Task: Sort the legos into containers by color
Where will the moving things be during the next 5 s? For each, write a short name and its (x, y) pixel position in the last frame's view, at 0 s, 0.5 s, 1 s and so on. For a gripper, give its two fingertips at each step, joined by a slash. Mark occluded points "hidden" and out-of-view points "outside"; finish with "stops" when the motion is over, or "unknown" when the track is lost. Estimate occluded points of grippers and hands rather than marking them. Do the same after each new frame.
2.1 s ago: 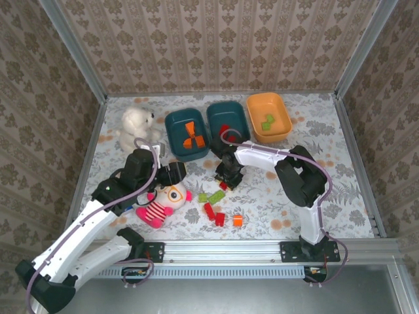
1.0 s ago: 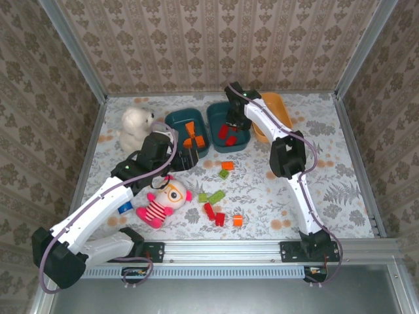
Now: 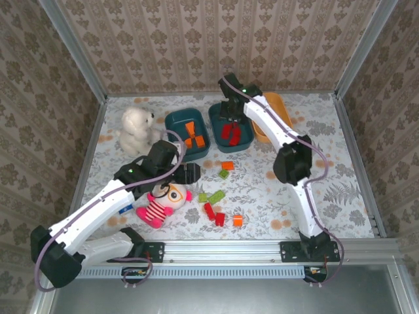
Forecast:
rectangular orange lego brick: (227, 166) (227, 166) hidden hidden hidden hidden hidden (184, 138) (184, 138) hidden hidden
robot's left gripper: (182, 171)/(198, 171) (198, 174)/(218, 178) (213, 167)/(236, 168) (216, 167)/(232, 167) (219, 166)/(229, 166) (194, 143)/(205, 141) (175, 132)/(185, 130) (177, 135)/(186, 132) (175, 135)/(189, 130) (181, 135)/(199, 130) (193, 156)/(210, 154)
robot's right gripper: (223, 118)/(236, 120) (242, 156)/(259, 160) (255, 174)/(275, 178) (259, 179)/(280, 182) (258, 179)/(279, 182) (248, 177)/(268, 181) (229, 165)/(247, 169) (222, 167)/(240, 169) (217, 172)/(234, 175) (221, 177)/(230, 179) (232, 161)/(239, 163)

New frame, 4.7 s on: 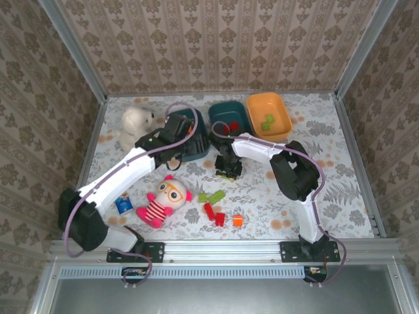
small green lego brick: (225, 175) hidden hidden hidden hidden (275, 125) (275, 125) (275, 125) (275, 125) hidden hidden
robot's left gripper: (182, 147)/(200, 143) (205, 158)/(222, 157) (221, 161)/(237, 164) (217, 181)/(233, 187) (207, 201)/(224, 207) (234, 210)/(247, 224) (230, 213)/(239, 231) (235, 219)/(237, 225) (230, 199)/(233, 203) (194, 150)/(198, 151) (182, 122)/(185, 122)
robot's right gripper: (222, 176)/(229, 178) (258, 135)/(265, 138) (270, 124)/(276, 126) (269, 122)/(280, 127) (253, 121)/(267, 127) (271, 153)/(288, 160) (280, 156)/(297, 165) (278, 157)/(296, 165) (274, 145)/(290, 153) (238, 125)/(251, 132) (226, 119)/(239, 125)

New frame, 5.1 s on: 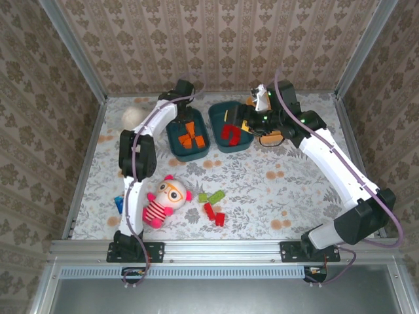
long green lego brick: (216, 197) (216, 197) (216, 197) (216, 197) (216, 197) (216, 197) (234, 160) (255, 120) (265, 110) stops
robot's left gripper: (180, 120)/(184, 120) (177, 123)/(185, 122) (173, 115)/(186, 112) (175, 140)/(192, 137) (167, 175)/(183, 176) (168, 178)/(184, 179) (176, 179)/(191, 181) (199, 148)/(214, 147) (202, 142)/(218, 141) (200, 149)/(216, 147) (193, 199)/(212, 197)
robot's right gripper: (225, 119)/(239, 125) (222, 127)/(236, 133) (213, 154)/(228, 155) (213, 185)/(228, 190) (212, 192)/(223, 202) (214, 195)/(220, 201) (226, 174)/(231, 178) (261, 107)/(266, 112) (264, 109)/(269, 115) (258, 104)/(267, 112) (235, 129)/(246, 133)

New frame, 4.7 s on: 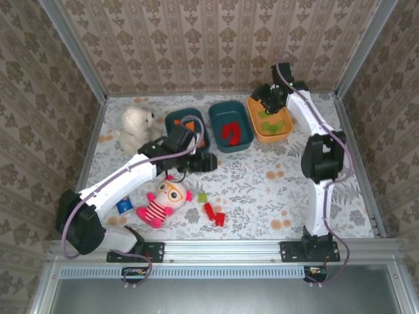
long red lego brick: (209, 211) (210, 211) (211, 211) (213, 203) (218, 166) (223, 130) (227, 120) (230, 118) (234, 115) stops
robot's left gripper: (197, 167)/(214, 166) (192, 209)/(210, 204) (200, 215)/(214, 209) (207, 209)/(213, 207) (208, 184)/(213, 182) (215, 125)/(219, 124) (229, 107)/(233, 106) (229, 113)/(236, 108) (228, 109)/(237, 103) (190, 117)/(203, 108) (156, 175)/(171, 169)
robot's right gripper: (254, 99)/(264, 107) (237, 170)/(248, 172) (242, 189)/(252, 191) (241, 192)/(250, 193) (238, 183)/(247, 184) (235, 139)/(246, 144) (243, 131)/(253, 138) (245, 130)/(255, 138) (249, 126)/(260, 133) (212, 155)/(226, 155) (200, 195)/(213, 193)

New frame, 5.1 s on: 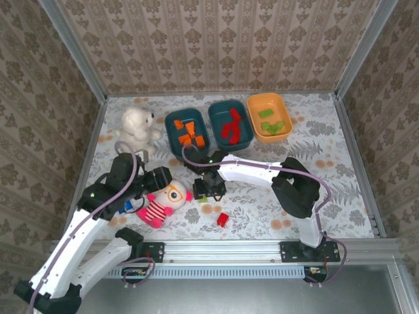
small green lego brick: (203, 198) (204, 198) (211, 184) hidden hidden hidden (270, 119) hidden (270, 119) stops
robot's left gripper: (154, 180)/(169, 174) (152, 186)/(167, 180) (160, 185)/(174, 180) (198, 148)/(211, 143) (223, 121)/(234, 115) (229, 116)/(240, 110) (228, 118)/(239, 112) (222, 151)/(236, 154) (212, 204)/(228, 215) (216, 211)/(231, 220) (221, 216)/(227, 219)
robot's right gripper: (201, 197)/(214, 195) (197, 197)/(211, 195) (206, 191)/(213, 191) (258, 124)/(264, 127) (266, 111)/(272, 113) (269, 115)/(275, 117) (265, 114)/(277, 119) (248, 109)/(263, 114) (258, 174)/(272, 177) (260, 189)/(273, 192) (261, 190)/(274, 194)

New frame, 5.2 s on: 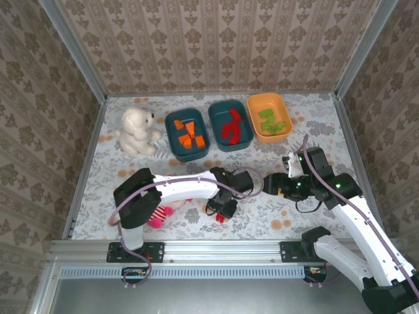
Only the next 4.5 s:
square red lego brick: (221, 216) (223, 132) (225, 122) (227, 118) stops
robot's left gripper: (220, 211)/(225, 214) (219, 128)/(225, 128) (221, 111)/(226, 111) (219, 113)/(229, 111) (206, 103)/(227, 98) (130, 145)/(157, 138) (111, 177)/(135, 173) (120, 155)/(142, 152) (119, 157)/(142, 153) (122, 150)/(145, 148)
robot's right gripper: (261, 187)/(274, 191) (252, 136)/(265, 143) (249, 103)/(261, 112) (250, 105)/(262, 114) (258, 106)/(278, 116) (293, 143)/(319, 153) (286, 151)/(311, 154) (282, 140)/(305, 141) (286, 146)/(309, 148) (285, 145)/(309, 147)

